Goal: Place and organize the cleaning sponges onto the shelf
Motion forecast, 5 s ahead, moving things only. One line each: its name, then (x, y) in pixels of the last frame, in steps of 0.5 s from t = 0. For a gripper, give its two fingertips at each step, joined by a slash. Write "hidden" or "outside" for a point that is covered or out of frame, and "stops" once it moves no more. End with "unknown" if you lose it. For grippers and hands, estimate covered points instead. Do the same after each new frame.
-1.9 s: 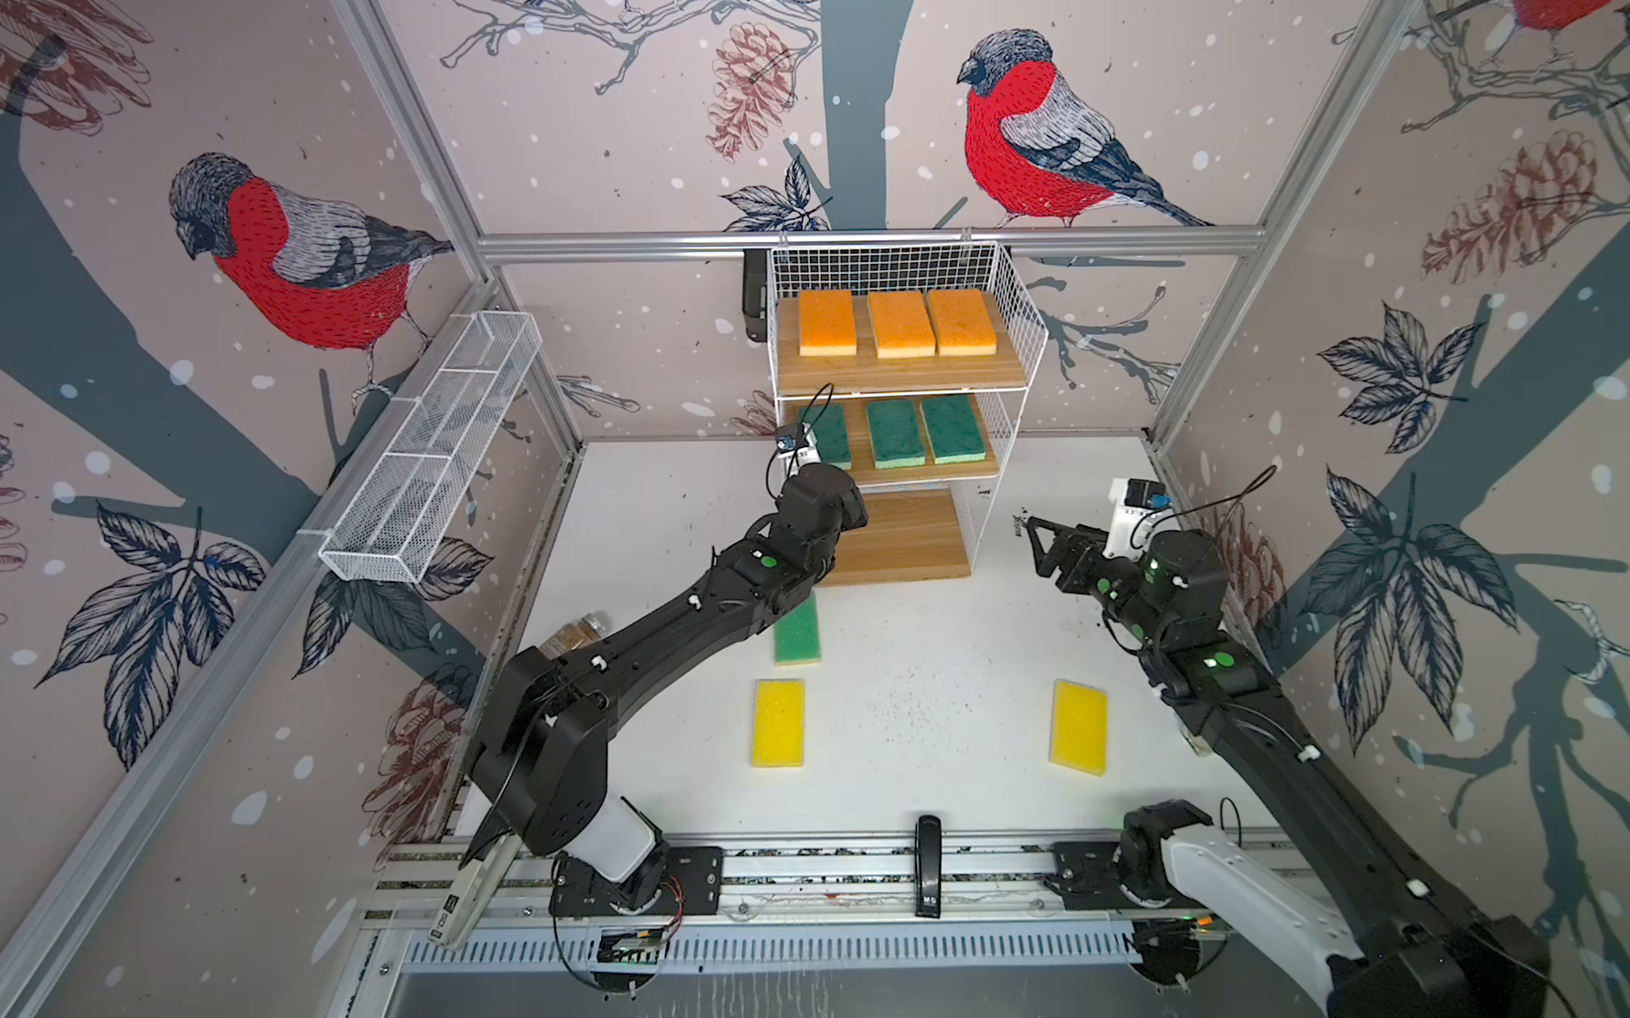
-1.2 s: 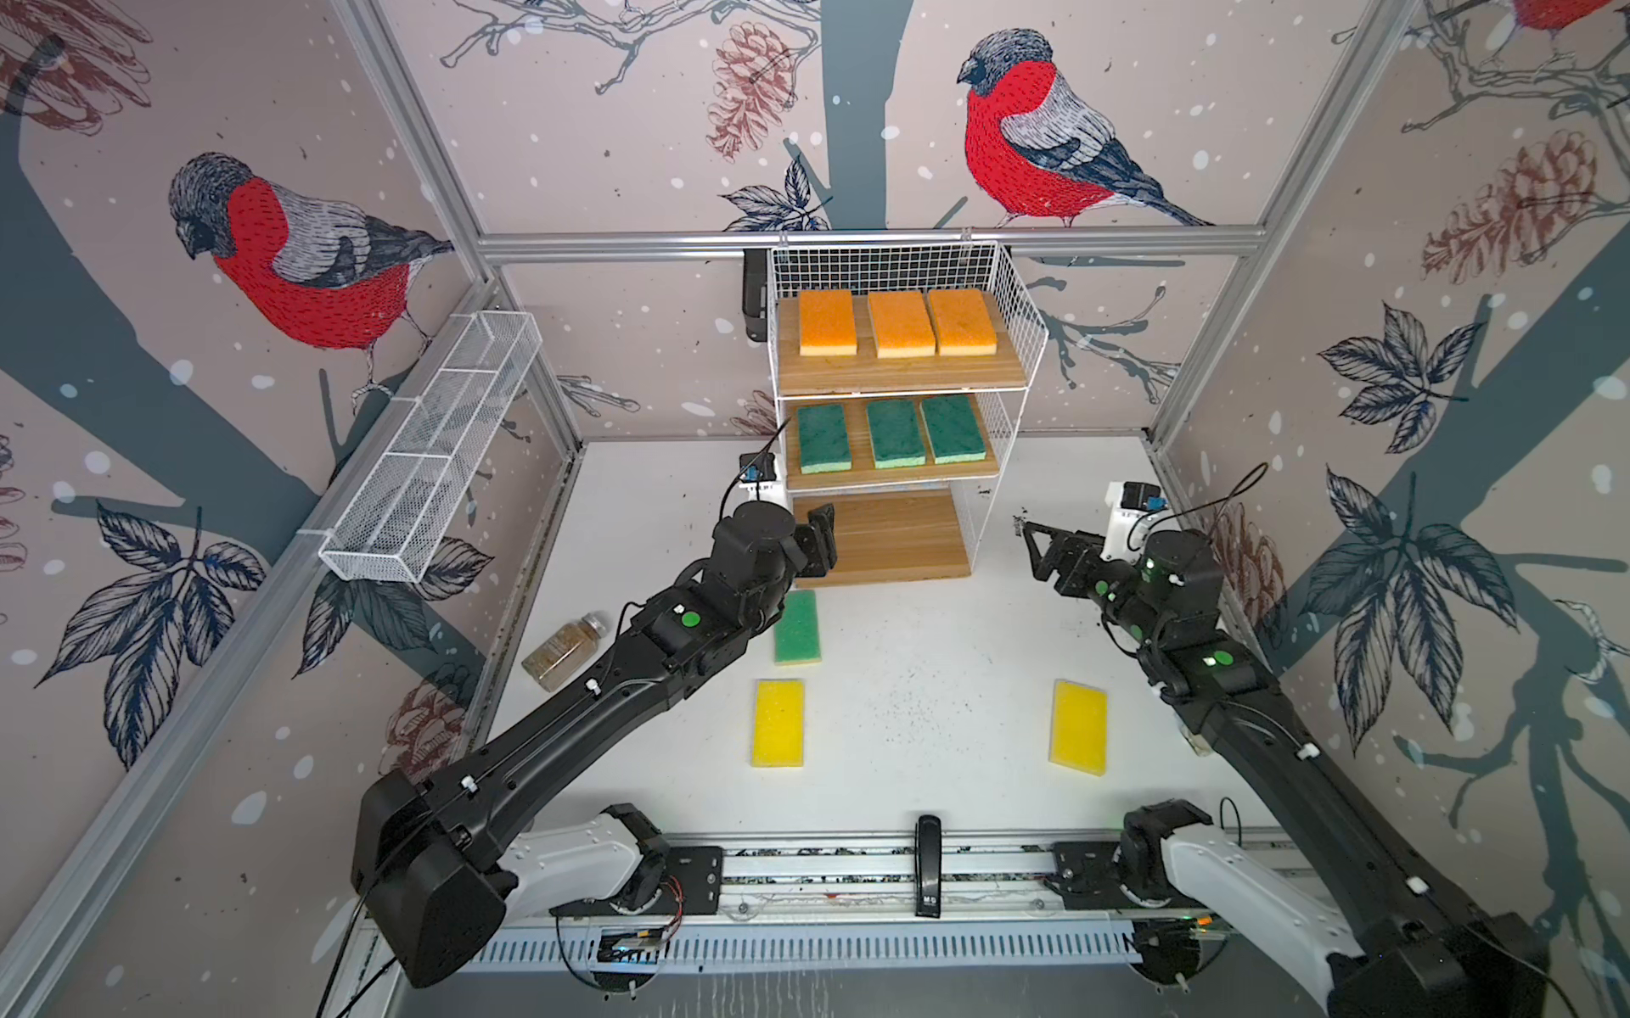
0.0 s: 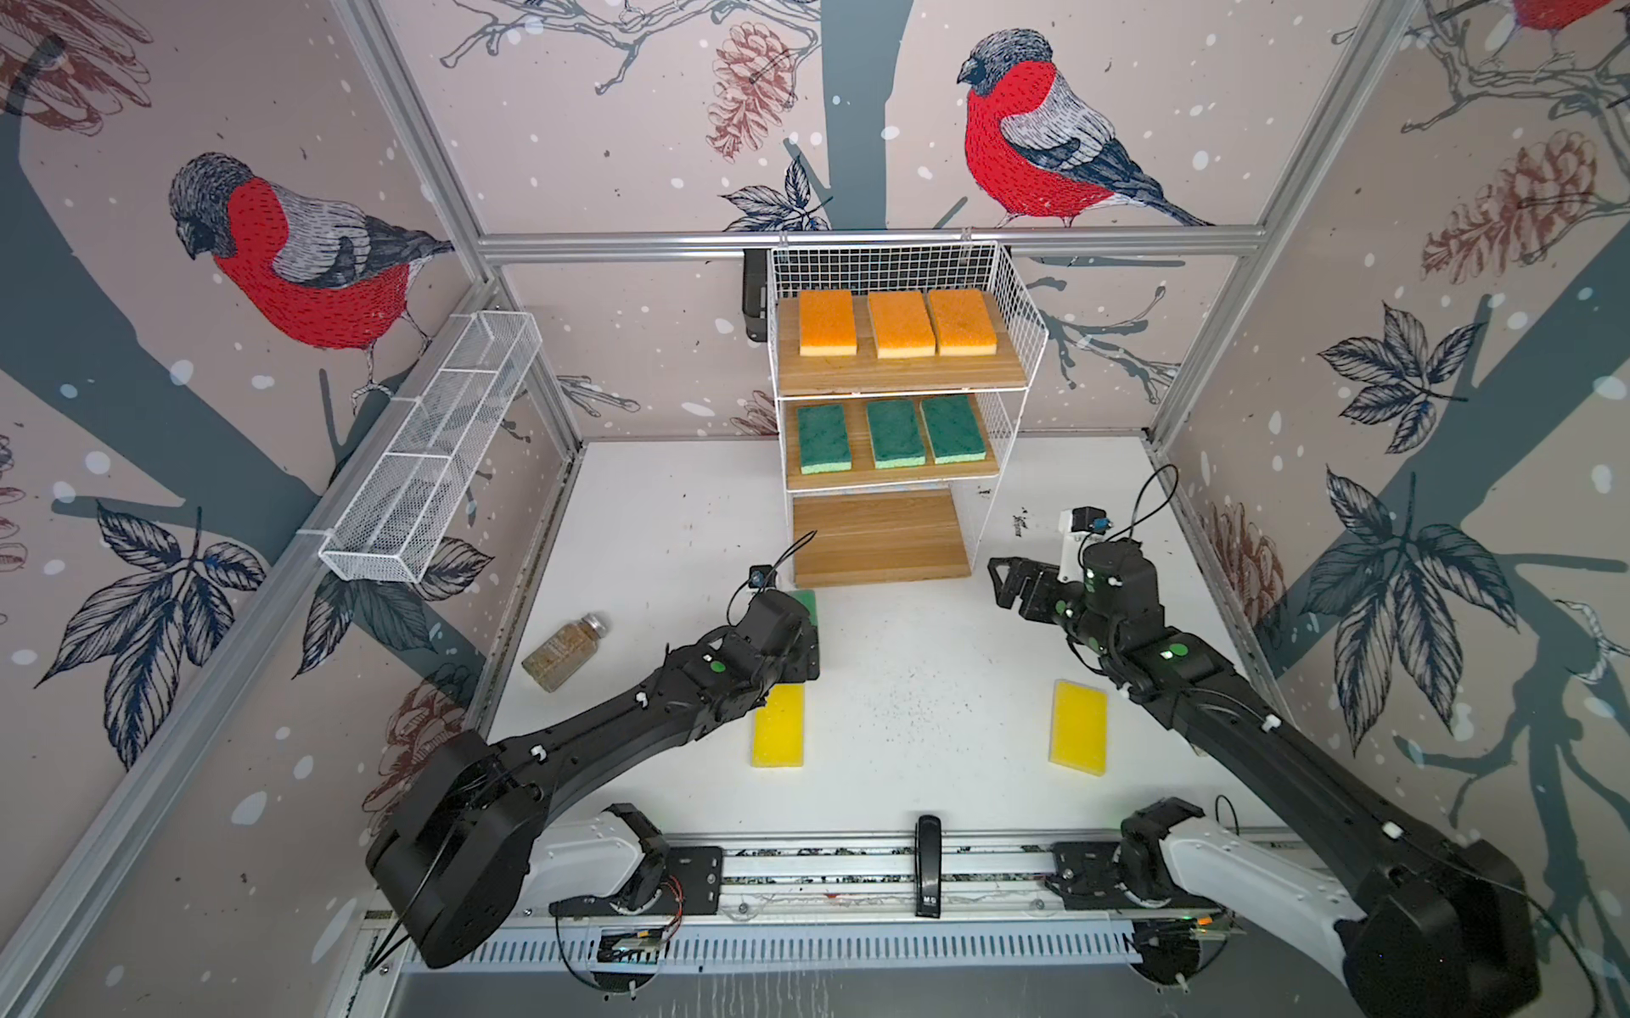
light green sponge: (797, 626) (797, 626) hidden hidden hidden hidden hidden (835, 608) (842, 589) (851, 565) (848, 557)
left gripper: (769, 626)/(818, 626) (772, 636)/(820, 636) (773, 638)/(823, 638) (774, 638)/(825, 638) (776, 635)/(827, 635) (778, 634)/(828, 634) (790, 629)/(839, 630) (809, 620)/(857, 625) (820, 599)/(866, 603) (830, 575)/(874, 578) (828, 568)/(871, 570)
right gripper: (988, 560)/(998, 603) (988, 565)/(998, 608) (994, 565)/(1001, 608) (998, 566)/(1004, 609) (1001, 569)/(1009, 612) (1007, 573)/(1014, 616) (1013, 579)/(1020, 623) (1020, 584)/(1027, 630) (1018, 590)/(1028, 637) stops

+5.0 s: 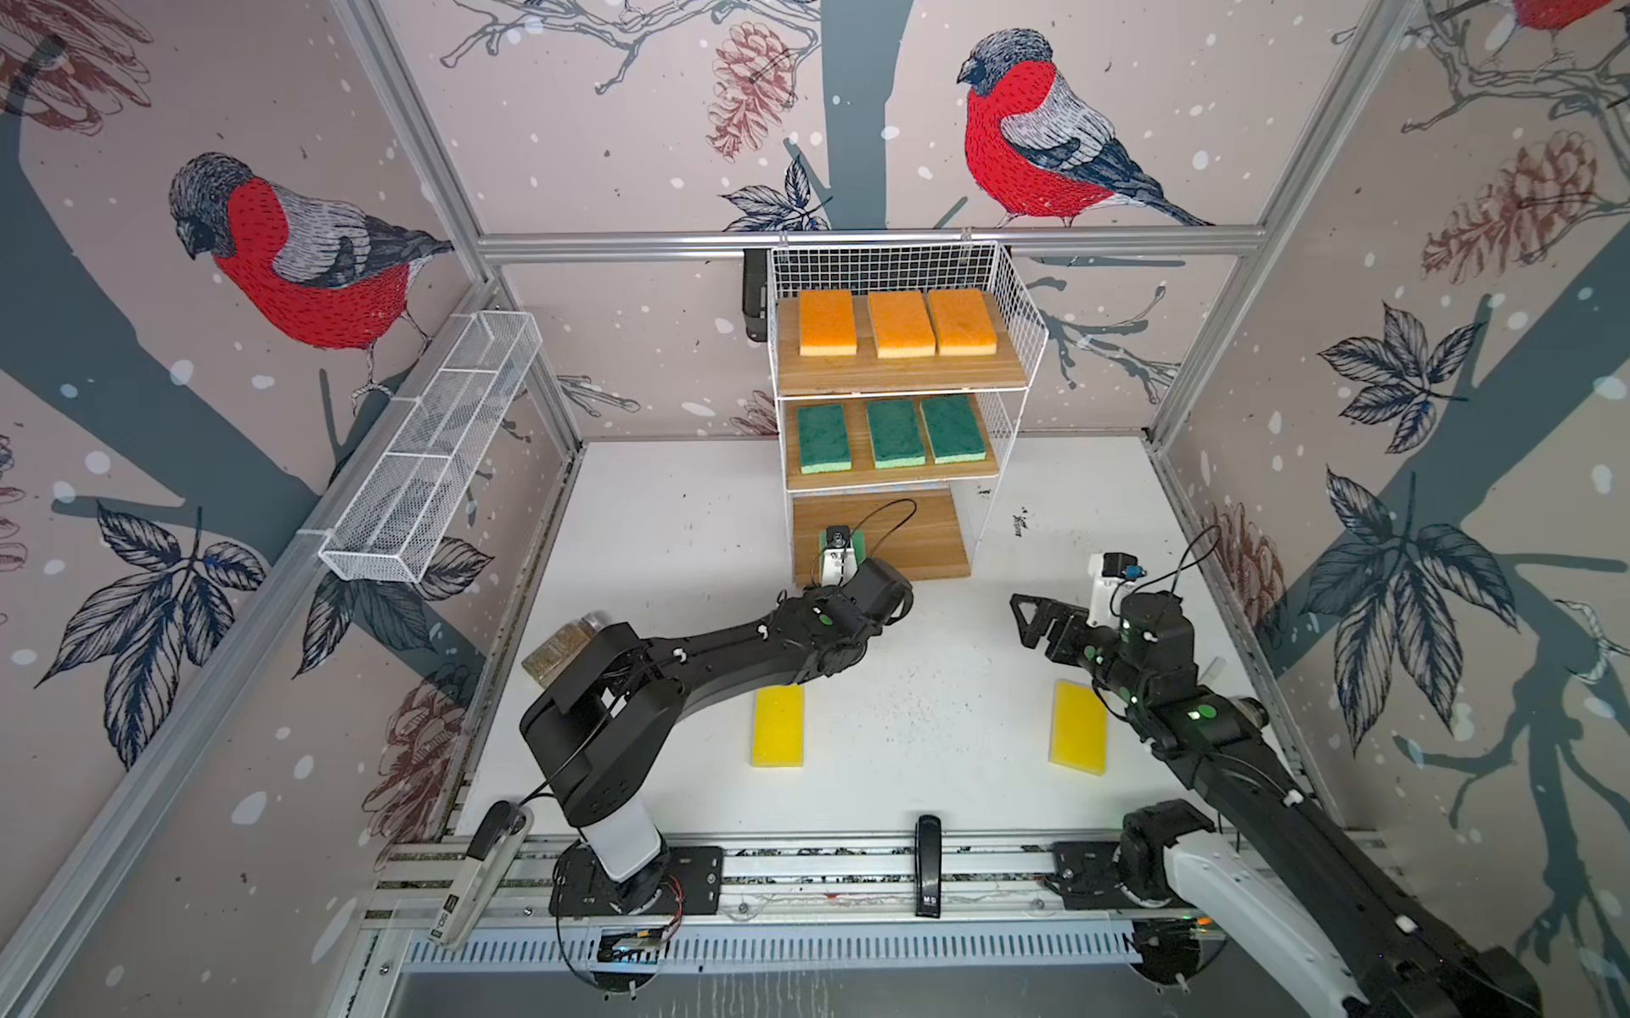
light green sponge: (848, 557) (835, 547) (833, 542) stops
left gripper: (828, 568)/(871, 570) (815, 559)/(858, 559) (812, 554)/(856, 554) (812, 550)/(856, 550) (811, 546)/(854, 546) (809, 542)/(853, 542) stops

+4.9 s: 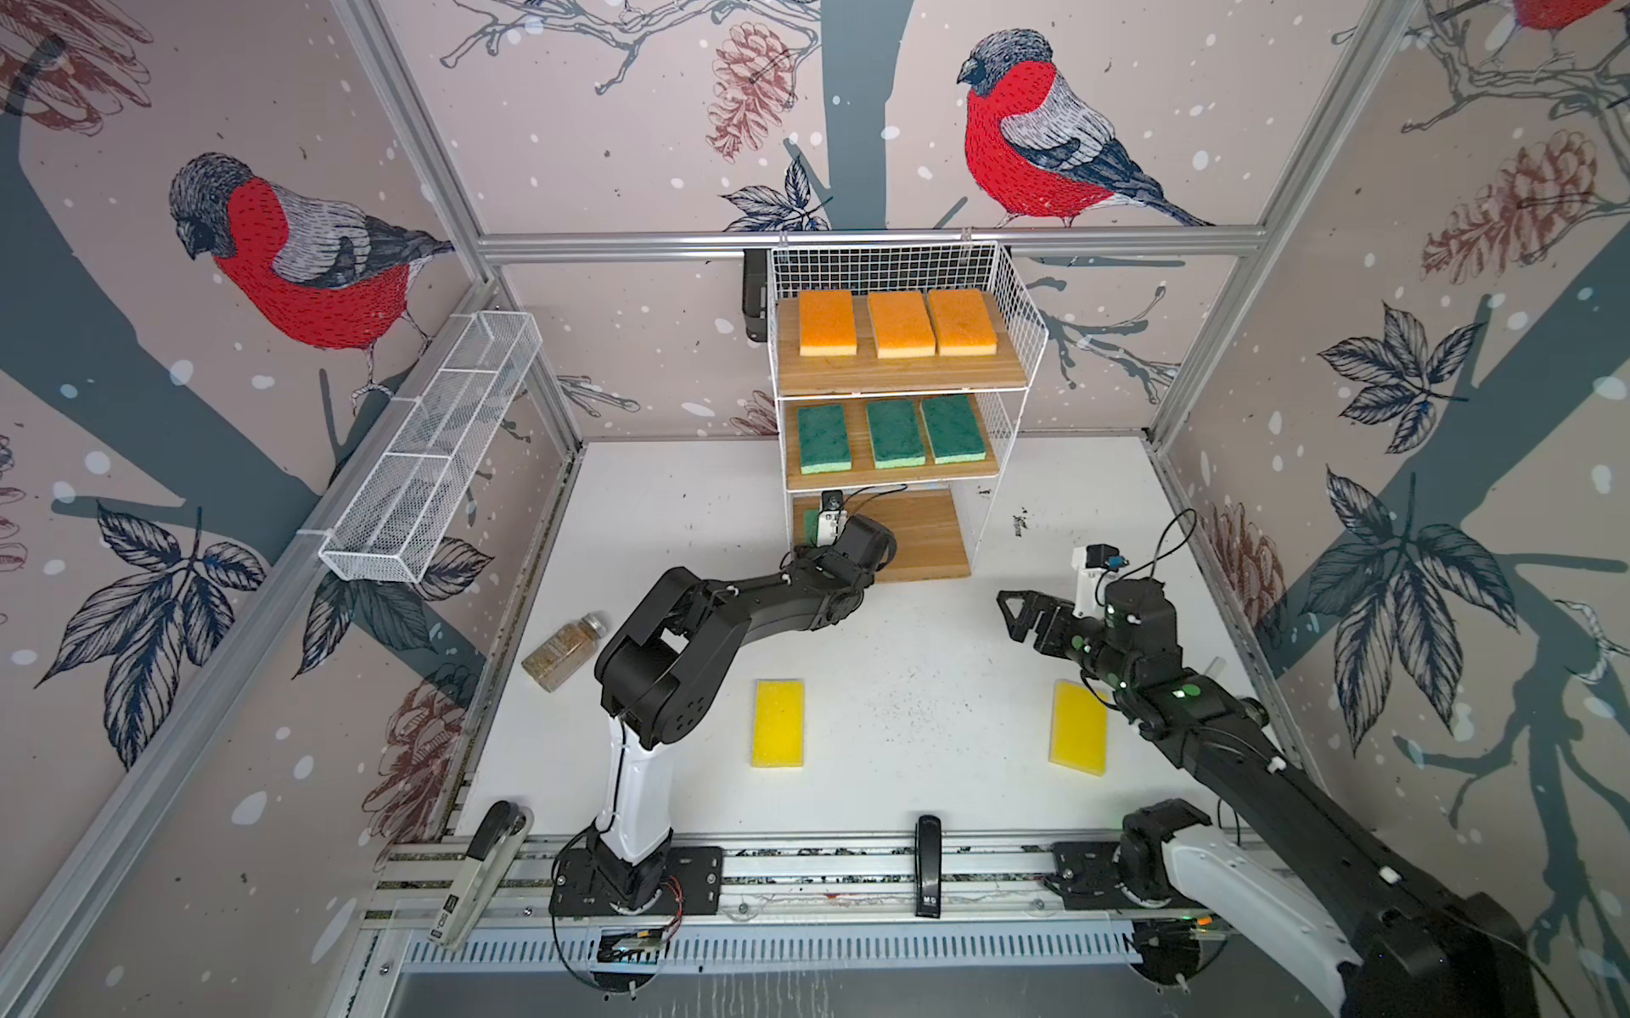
yellow sponge: (1080, 725) (1080, 725) (1080, 725) (1080, 725) (1080, 725) (1080, 725) (1080, 725) (1072, 719) (1049, 705) (1028, 696) hidden
left gripper: (797, 542)/(853, 542) (793, 550)/(849, 550) (779, 567)/(835, 567) (755, 589)/(813, 589) (735, 609)/(804, 607) (731, 617)/(804, 611) (729, 614)/(803, 609) (724, 613)/(800, 608) (715, 611)/(792, 606) stops
right gripper: (998, 593)/(1011, 639) (1005, 597)/(1018, 643) (1013, 604)/(1024, 652) (1022, 623)/(1025, 664) (1038, 645)/(1030, 677) (1054, 667)/(1040, 694) (1079, 692)/(1040, 705) (1083, 710)/(1029, 705) (1072, 711)/(1008, 699) (1055, 704)/(989, 693) (1052, 704)/(990, 692)

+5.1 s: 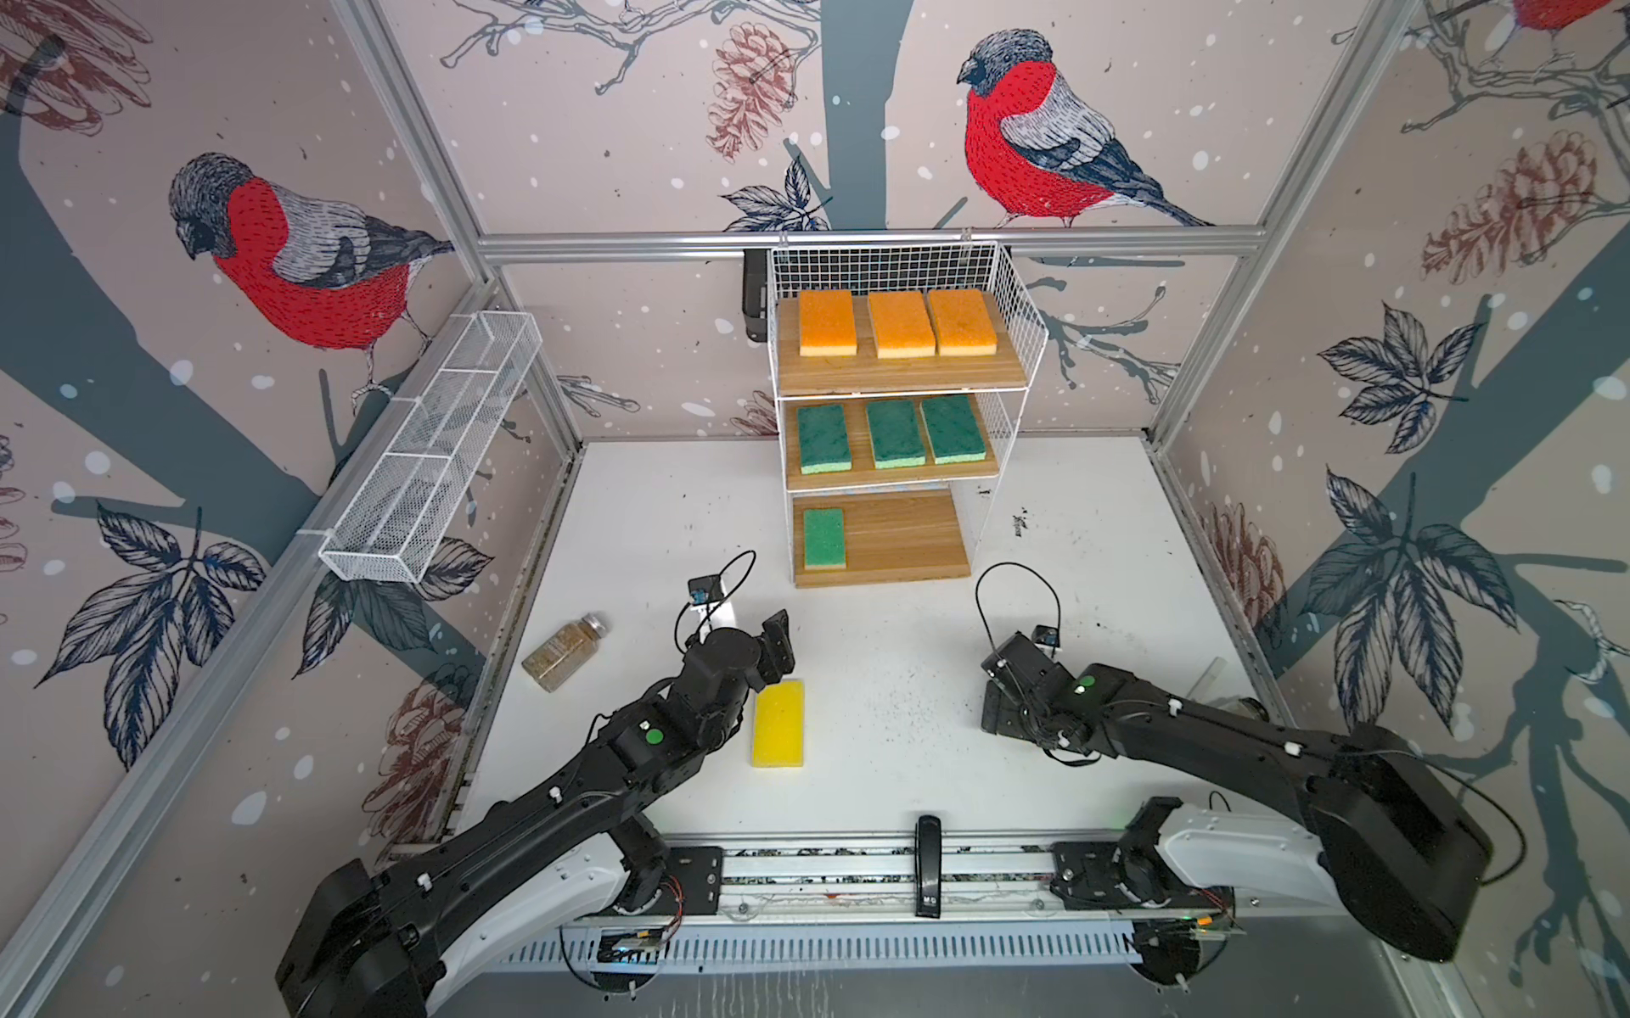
yellow sponge: hidden hidden hidden hidden hidden (971, 656) (926, 618) (897, 584) (890, 554) (885, 539) (879, 533)
right gripper: (1052, 705)/(991, 692) (1054, 705)/(996, 692) (1052, 702)/(993, 692) (1050, 701)/(993, 692) (1039, 694)/(985, 688) (1000, 667)/(952, 667) (953, 627)/(908, 631) (923, 592)/(879, 597) (913, 561)/(870, 567) (908, 546)/(864, 551) (902, 541)/(859, 546)

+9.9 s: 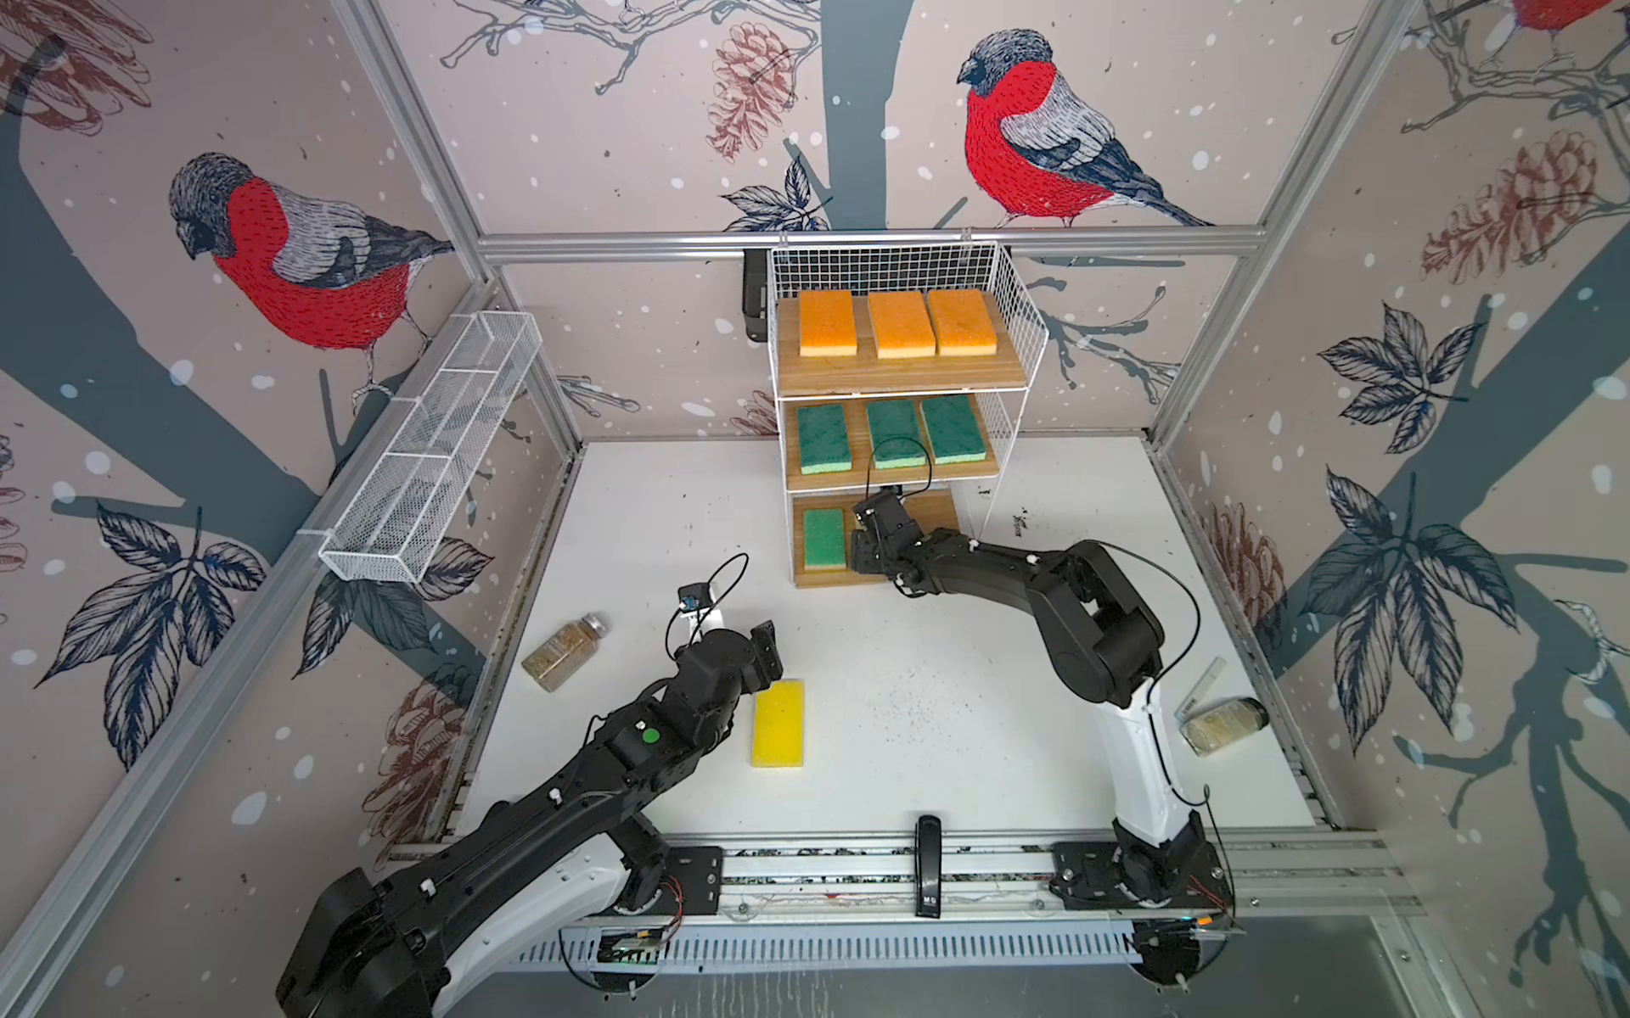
left gripper: (690, 626)/(769, 621) (690, 626)/(769, 621) (690, 626)/(769, 621) (690, 626)/(769, 621) (692, 628)/(769, 623) (694, 631)/(769, 628) (696, 634)/(769, 634) (698, 639)/(769, 641) (693, 652)/(759, 659) (690, 687)/(739, 700) (716, 702)/(751, 726)
right gripper: (902, 529)/(851, 534) (902, 529)/(851, 535) (902, 532)/(851, 537) (902, 532)/(851, 537) (902, 536)/(849, 541) (905, 546)/(851, 551) (909, 558)/(855, 563) (912, 575)/(858, 580) (909, 606)/(856, 613) (912, 629)/(858, 636) (921, 636)/(871, 645)

